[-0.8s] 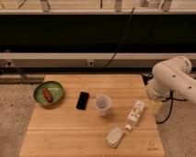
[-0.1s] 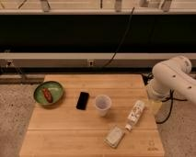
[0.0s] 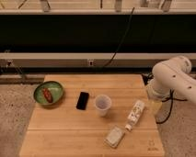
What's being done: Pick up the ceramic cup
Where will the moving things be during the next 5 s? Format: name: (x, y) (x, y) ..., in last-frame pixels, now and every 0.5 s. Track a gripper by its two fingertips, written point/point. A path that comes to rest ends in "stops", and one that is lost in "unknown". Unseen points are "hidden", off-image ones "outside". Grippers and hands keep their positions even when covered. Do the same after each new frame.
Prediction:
white translucent cup: (103, 105) (103, 105) (103, 105) (103, 105) (103, 105) (103, 105) (103, 105) (103, 105) (103, 105) (104, 106) (105, 108)
robot's right gripper: (152, 113)/(146, 91) (152, 113)/(146, 91) (150, 114)/(143, 91) (138, 114)/(130, 92) (129, 116)/(120, 95) (123, 121)/(112, 100) (116, 123)/(104, 103) (115, 124)/(103, 105) (115, 125)/(103, 106) (111, 120)/(106, 112) (109, 114)/(108, 113)

